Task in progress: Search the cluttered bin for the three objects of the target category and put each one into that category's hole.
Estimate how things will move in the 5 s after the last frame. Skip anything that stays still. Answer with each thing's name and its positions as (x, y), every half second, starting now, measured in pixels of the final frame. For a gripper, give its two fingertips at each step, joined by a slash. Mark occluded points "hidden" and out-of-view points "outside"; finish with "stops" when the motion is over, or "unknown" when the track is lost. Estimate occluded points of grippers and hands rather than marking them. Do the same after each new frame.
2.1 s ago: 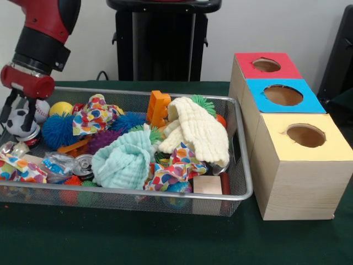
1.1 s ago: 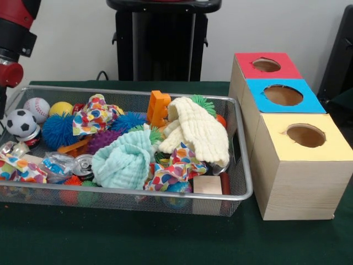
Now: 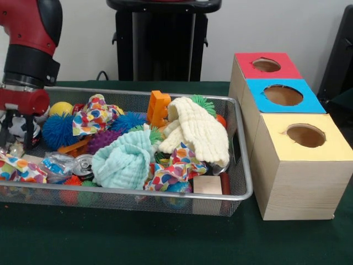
polka-dot wrapper: (19, 168) (19, 169) (20, 170) (23, 171) (25, 170) (26, 171) (29, 173) (39, 173) (50, 172) (53, 170) (46, 153)
gripper: (17, 149)/(0, 146) outside outside outside outside outside outside (22, 177)/(6, 177) (35, 179)/(18, 180) (42, 176)/(25, 178) (47, 163)/(34, 159)

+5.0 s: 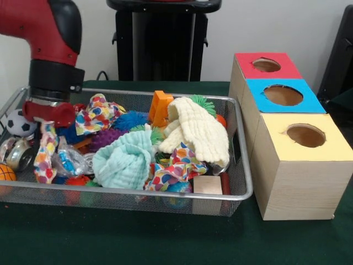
cream cloth: (195, 131) (195, 131) (195, 131) (195, 131) (195, 131) (195, 131) (195, 131) (195, 131) (196, 134) (196, 140) (193, 144)
mint green cloth: (124, 160) (124, 160) (124, 160) (124, 160) (124, 160) (124, 160) (124, 160) (124, 160) (123, 160) (120, 161) (115, 162)
polka-dot wrapper: (46, 153) (18, 155) (15, 160) stops
polka-dot wrapper: (98, 115) (95, 117) (94, 117) (94, 117) (94, 117) (94, 117) (94, 117) (94, 117) (94, 117) (93, 117) (89, 117)
orange toy block: (161, 109) (161, 109) (161, 109) (161, 109) (161, 109) (161, 109) (161, 109) (161, 109) (160, 112) (159, 116) hidden
green spiky toy with eyes: (145, 139) (145, 139) (145, 139) (145, 139) (145, 139) (145, 139) (145, 139) (145, 139) (144, 140) (143, 143) (140, 148)
gripper: (47, 163)/(34, 159) (58, 131)/(40, 124) outside outside (44, 92)/(35, 87) (96, 95)/(80, 91) (135, 100)/(117, 98) (157, 112)/(139, 109) (180, 134)/(163, 132) (177, 162)/(161, 160) (171, 176)/(156, 173)

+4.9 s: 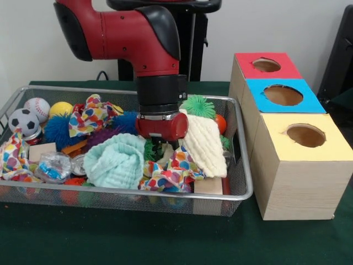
cream cloth: (195, 144) (185, 144) (171, 138) (132, 135) (82, 120) (64, 122) (64, 124) stops
mint green cloth: (115, 162) (113, 162) (108, 161) (95, 165) (101, 164) (107, 166) stops
polka-dot wrapper: (91, 116) (84, 118) (81, 118) (77, 119) (83, 112) (89, 110) stops
gripper: (172, 173)/(157, 171) (158, 177)/(158, 177) (144, 168)/(144, 168) (86, 140)/(86, 140) (29, 109)/(29, 109) (6, 102)/(6, 102) (8, 108)/(8, 108) (10, 115)/(10, 115) (11, 119)/(11, 119) (11, 123)/(11, 123) (10, 127)/(10, 127)

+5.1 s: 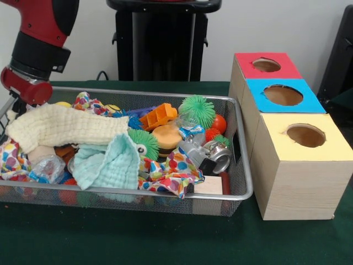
cream cloth: (64, 126) (64, 126) (65, 127) (71, 129) (84, 131) (83, 130) (78, 128) (75, 128) stops
polka-dot wrapper: (13, 161) (13, 161) (13, 161) (14, 160) (19, 158) (20, 155) stops
gripper: (9, 127)/(9, 127) (10, 128)/(10, 128) (10, 129)/(10, 129) (18, 138)/(18, 138) (39, 143)/(39, 143) (44, 133)/(44, 133) (33, 125)/(25, 119) (31, 125)/(18, 116) (42, 118)/(29, 110) (60, 120)/(46, 112) (95, 135)/(81, 129)

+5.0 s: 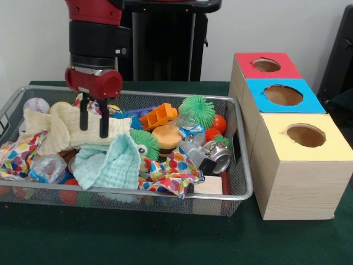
cream cloth: (75, 128) (75, 129) (76, 130) (76, 131) (75, 131) (73, 131) (66, 129) (51, 124) (38, 120) (38, 110) (43, 100)
mint green cloth: (108, 166) (111, 167) (126, 170) (137, 166) (140, 154) (135, 158) (119, 158) (92, 146) (61, 130) (43, 124) (32, 123)
polka-dot wrapper: (20, 155) (20, 155) (20, 155) (20, 155) (20, 155) (19, 155) (19, 155) (16, 155) (12, 155) (10, 157) (9, 160)
polka-dot wrapper: (170, 174) (172, 174) (184, 177) (199, 174) (211, 158) (205, 157) (198, 155) stops
polka-dot wrapper: (93, 110) (93, 110) (93, 110) (93, 110) (93, 110) (92, 110) (91, 110) (87, 108) (88, 108) (85, 104) (85, 102)
green spiky toy with eyes: (140, 146) (140, 146) (140, 146) (140, 146) (140, 145) hidden hidden hidden (137, 155) stops
brown toy football: hidden hidden hidden hidden (113, 182) (107, 180) (98, 175) (87, 169) (80, 166) (84, 167) (85, 167)
gripper: (94, 134)/(80, 128) (125, 155)/(111, 151) (155, 164)/(141, 162) (174, 165)/(158, 163) (179, 183)/(162, 183) (160, 191)/(160, 191) (138, 193)/(138, 193) (96, 173)/(96, 173) (58, 151)/(58, 151) (38, 145)/(27, 135) (43, 145)/(34, 137)

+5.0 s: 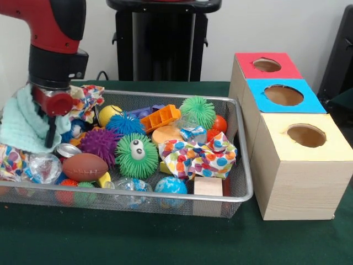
cream cloth: (43, 100) (50, 97) (55, 93) stops
mint green cloth: (32, 123) (40, 124) (42, 126) stops
green spiky ball: (197, 113) (197, 113) (197, 113) (197, 113) (197, 113) (197, 113) (197, 113) (196, 115) (194, 119) (189, 117) (177, 120)
orange toy block: (161, 118) (161, 118) (161, 118) (161, 118) (161, 118) (161, 118) (161, 118) (160, 118) (158, 119) (156, 120) (148, 120)
gripper: (44, 145)/(34, 136) (60, 124)/(48, 116) (65, 92)/(51, 84) (69, 107)/(61, 101) (122, 114)/(112, 108) (186, 107)/(171, 102) (198, 104)/(183, 99) (206, 119)/(194, 114) (203, 131)/(191, 126) (189, 129)/(188, 129) (166, 132)/(166, 132)

